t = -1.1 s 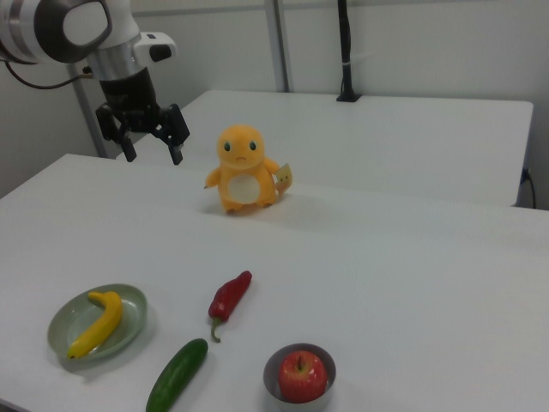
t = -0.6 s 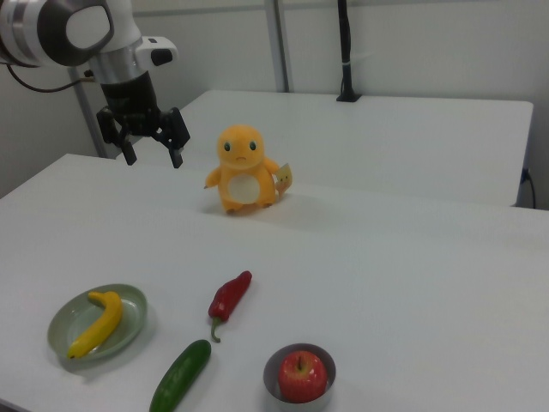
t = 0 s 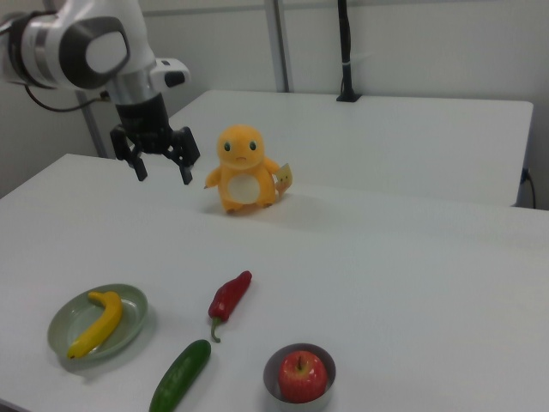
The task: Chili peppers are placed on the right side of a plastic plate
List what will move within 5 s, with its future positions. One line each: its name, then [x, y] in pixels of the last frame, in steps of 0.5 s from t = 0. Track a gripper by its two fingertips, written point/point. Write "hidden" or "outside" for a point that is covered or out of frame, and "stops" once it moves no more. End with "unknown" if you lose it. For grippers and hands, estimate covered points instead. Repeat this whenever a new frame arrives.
red chili pepper: [229, 300] [229, 300] [229, 300] [229, 300] [220, 301] [208, 304] [196, 306] [166, 322] [145, 338] [141, 350] [141, 350]
gripper: [188, 183]/[147, 180] [212, 216]/[173, 212] [239, 248]/[201, 245] [250, 273]/[213, 269] [255, 291]/[221, 289] [246, 295]/[232, 294] [210, 299]/[196, 297] [171, 318]/[156, 316] [156, 331]/[141, 329] [156, 331]/[132, 327] [167, 285]/[127, 281]

